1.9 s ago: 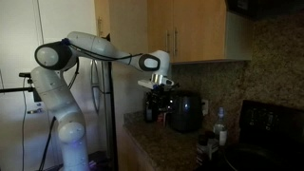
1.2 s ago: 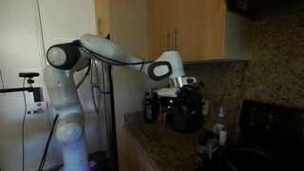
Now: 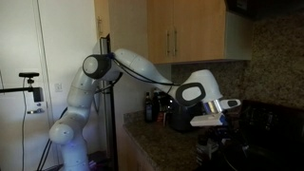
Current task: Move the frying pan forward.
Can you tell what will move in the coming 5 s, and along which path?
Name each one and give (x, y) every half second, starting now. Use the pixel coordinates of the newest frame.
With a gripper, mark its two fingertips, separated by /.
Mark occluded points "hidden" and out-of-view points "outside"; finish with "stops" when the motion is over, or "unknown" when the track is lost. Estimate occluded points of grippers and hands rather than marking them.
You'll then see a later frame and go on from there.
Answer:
gripper: (247, 155)/(225, 152) (258, 164)/(234, 162) outside outside outside outside outside outside outside outside outside

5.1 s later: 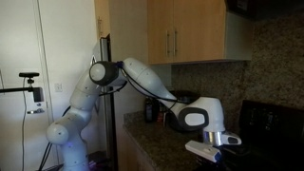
black frying pan: (257, 162) (256, 164) (253, 165) (242, 166) (230, 167) (230, 169) hidden hidden hidden hidden (231, 165)
gripper: outside outside outside outside outside outside outside outside outside outside (195, 168)/(194, 167)

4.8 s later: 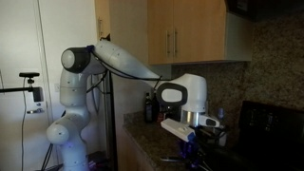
gripper: outside/(190, 169) outside outside outside outside outside outside outside outside outside outside

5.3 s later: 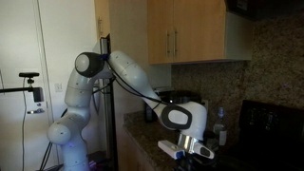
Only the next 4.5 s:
black frying pan: (233, 169) (233, 169) (233, 169) (233, 169) (233, 169) (233, 169) (232, 169) (227, 168) stops

